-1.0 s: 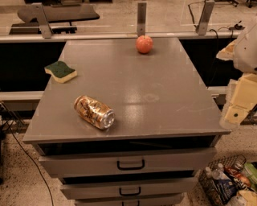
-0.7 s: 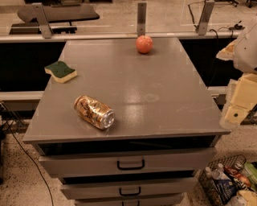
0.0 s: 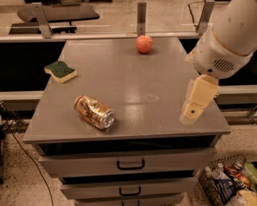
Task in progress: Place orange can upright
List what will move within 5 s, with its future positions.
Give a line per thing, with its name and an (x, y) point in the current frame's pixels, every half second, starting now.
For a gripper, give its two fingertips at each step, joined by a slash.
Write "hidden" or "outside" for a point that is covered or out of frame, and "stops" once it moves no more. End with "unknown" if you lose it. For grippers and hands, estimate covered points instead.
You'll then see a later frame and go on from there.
orange can: (94, 112) (94, 112) (94, 112) (94, 112) (94, 112) (95, 112) (96, 111) (99, 109) (105, 105) (116, 92) (128, 83)
robot gripper: (185, 121)/(186, 59) (137, 120)/(148, 64) (120, 120)/(136, 65) (98, 117)/(118, 66) (75, 119)/(99, 71) (65, 121)/(91, 79) (75, 119)/(98, 90) (84, 116)/(104, 96) (91, 112)/(110, 92) (98, 94)/(115, 77) (110, 82)/(122, 68)

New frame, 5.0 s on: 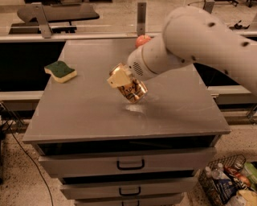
orange can: (128, 83) (130, 81) (135, 79) (128, 79) (127, 81) (129, 83) (135, 83) (145, 85) (151, 89) (153, 91) (154, 91)
robot gripper: (110, 82)/(122, 68) (114, 77)/(124, 65) (120, 74)/(127, 62) (115, 78)/(123, 63) (115, 83)/(122, 65) (117, 86)/(125, 66) (124, 85)/(132, 66) (133, 86)/(140, 67) (141, 91)/(147, 71) (145, 95)/(151, 72) (157, 110)/(157, 66)

